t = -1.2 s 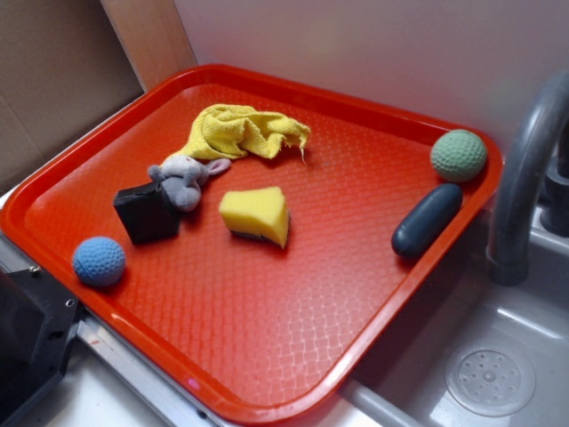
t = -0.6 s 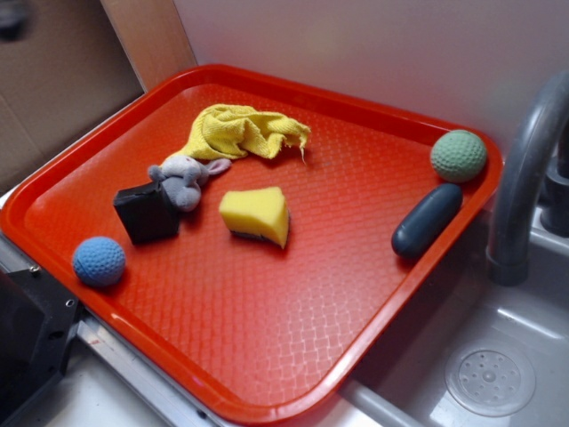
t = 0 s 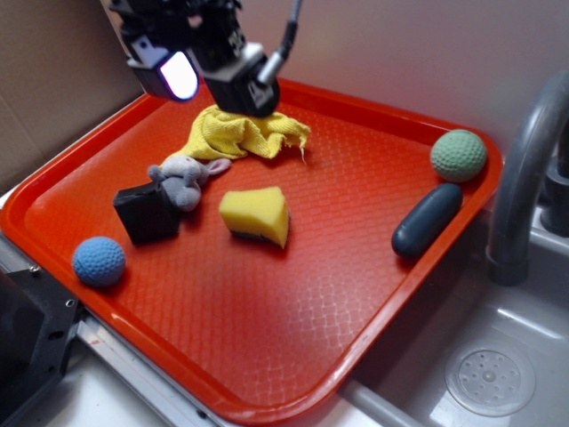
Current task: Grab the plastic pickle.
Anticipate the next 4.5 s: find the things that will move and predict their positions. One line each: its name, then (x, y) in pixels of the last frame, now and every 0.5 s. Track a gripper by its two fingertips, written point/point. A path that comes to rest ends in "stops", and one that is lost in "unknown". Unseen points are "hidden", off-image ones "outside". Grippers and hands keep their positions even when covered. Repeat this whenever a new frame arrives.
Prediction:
dark green plastic pickle: (427, 221) (427, 221) (427, 221) (427, 221) (427, 221) (423, 218) (418, 213) (416, 211) (375, 205) (276, 191)
yellow sponge: (256, 216) (256, 216) (256, 216) (256, 216) (256, 216) (256, 216) (256, 216) (256, 216) (241, 218) (205, 223)
robot's right gripper: (201, 87)/(261, 95) (210, 96)/(267, 108) (313, 137)/(383, 155) (383, 173)/(453, 198) (398, 189)/(468, 218) (373, 188)/(439, 211) (360, 181)/(424, 207) (358, 191)/(418, 218) (364, 202)/(400, 217) (269, 190)/(300, 201)

